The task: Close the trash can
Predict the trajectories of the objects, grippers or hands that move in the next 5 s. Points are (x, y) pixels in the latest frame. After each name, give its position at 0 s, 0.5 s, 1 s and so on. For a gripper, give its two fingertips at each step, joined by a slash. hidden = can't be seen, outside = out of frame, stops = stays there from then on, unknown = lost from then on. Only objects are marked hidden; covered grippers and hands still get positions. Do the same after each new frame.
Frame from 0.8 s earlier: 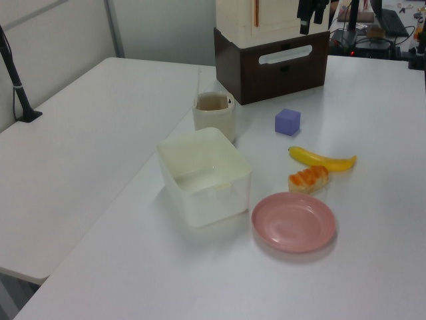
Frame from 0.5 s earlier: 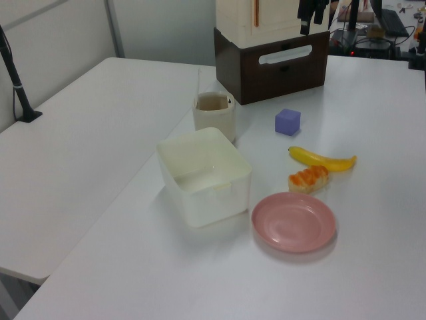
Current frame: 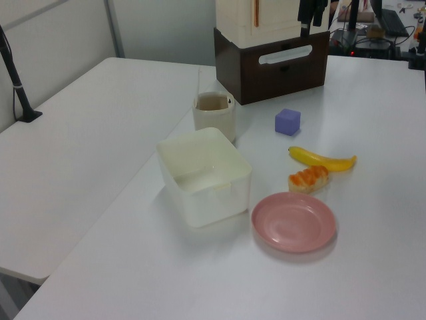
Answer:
gripper: (316, 27)/(304, 37) (316, 30)/(307, 41) (316, 30)/(306, 40) (315, 28)/(303, 38) (315, 30)/(303, 40) (272, 48)/(265, 52) (235, 42)/(235, 42) (215, 44)/(214, 44) (204, 65)/(204, 65) (195, 56)/(195, 56) (189, 60)/(189, 60)

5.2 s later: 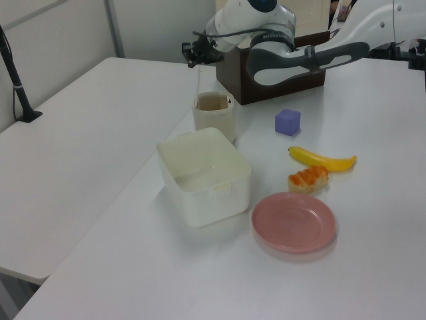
gripper: (190, 64)/(190, 64) (208, 72)/(208, 72) (236, 84)/(236, 84) (195, 50)/(194, 50) (194, 61)/(193, 61) (214, 85)/(214, 85) (229, 95)/(229, 95) (231, 97)/(230, 97) (224, 85)/(218, 87) (285, 35)/(262, 44) (333, 9)/(321, 15)

